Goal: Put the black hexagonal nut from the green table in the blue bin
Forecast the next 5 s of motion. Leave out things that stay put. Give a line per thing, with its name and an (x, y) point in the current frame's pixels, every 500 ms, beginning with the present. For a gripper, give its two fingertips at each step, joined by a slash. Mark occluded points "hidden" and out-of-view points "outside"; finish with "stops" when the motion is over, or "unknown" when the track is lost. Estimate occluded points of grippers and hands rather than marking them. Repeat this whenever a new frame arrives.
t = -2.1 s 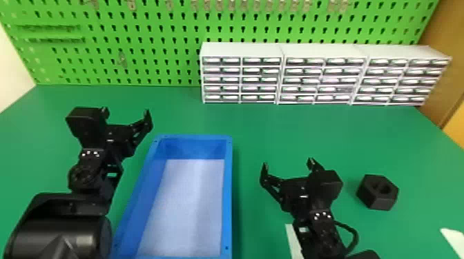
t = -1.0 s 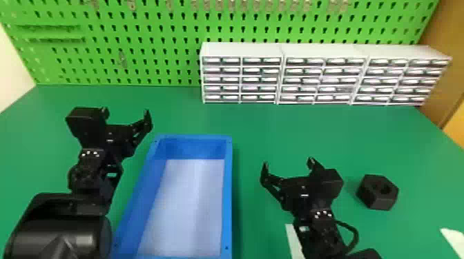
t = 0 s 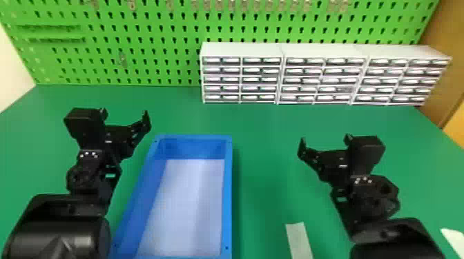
robot's right gripper: (304, 137)/(345, 135) (333, 131)/(374, 129) (359, 132)/(401, 130) (368, 139)/(410, 136) (381, 151)/(422, 144) (382, 167)/(418, 159) (381, 178)/(413, 169) (380, 182)/(410, 174) (379, 188)/(408, 181) (377, 190)/(404, 184) (380, 191)/(393, 188)

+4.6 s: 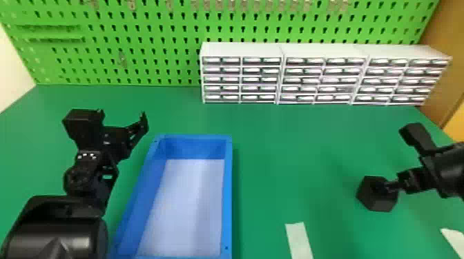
black hexagonal nut: (377, 194) (377, 191) (378, 188) (378, 180) (376, 161) (359, 137) (320, 121) (284, 115) (253, 115) (222, 128) (196, 145)
robot's left gripper: (103, 109)/(142, 112) (103, 109)/(142, 112) (103, 110)/(142, 112) (102, 109)/(142, 112) (102, 110)/(141, 112) (102, 110)/(141, 112) (101, 109)/(140, 112) (101, 109)/(140, 111) (100, 109)/(139, 112) (98, 108)/(138, 110) (95, 104)/(135, 107)
robot's right gripper: (377, 191)/(402, 185) (381, 191)/(391, 188) (381, 191)/(388, 189) (382, 179)/(388, 177) (381, 161)/(386, 158) (364, 134)/(370, 131) (322, 114)/(327, 110) (285, 110)/(289, 106) (256, 109)/(260, 104) (222, 121)/(226, 116) (197, 138)/(201, 133)

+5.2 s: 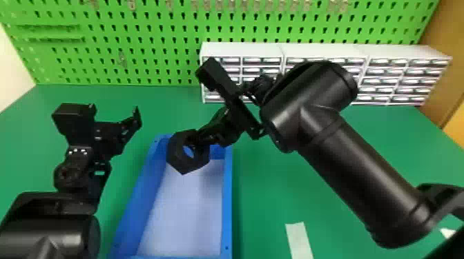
black hexagonal nut: (188, 152) (182, 169) (179, 179) (179, 181) stops
robot's right gripper: (190, 145)/(194, 139) (185, 161)/(188, 155) (179, 177)/(183, 170) (180, 181)/(184, 175) (181, 183)/(193, 164) (187, 175)/(205, 149) (202, 141)/(223, 120) (230, 113)/(253, 99) (257, 102)/(280, 93) (273, 103)/(298, 97) (282, 105)/(309, 101)

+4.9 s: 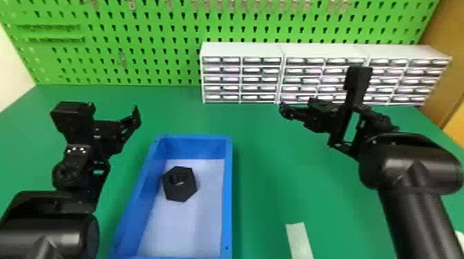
robot's left gripper: (94, 103)/(134, 106) (95, 103)/(135, 106) (95, 103)/(136, 106) (97, 104)/(138, 107) (98, 106)/(138, 108) (104, 109)/(143, 110) (115, 109)/(153, 112) stops
robot's right gripper: (281, 104)/(307, 100) (288, 106)/(317, 104) (297, 109)/(329, 108) (304, 113)/(339, 111) (306, 114)/(343, 113) (302, 119)/(338, 117) (311, 121)/(348, 120) (313, 124)/(350, 123) stops

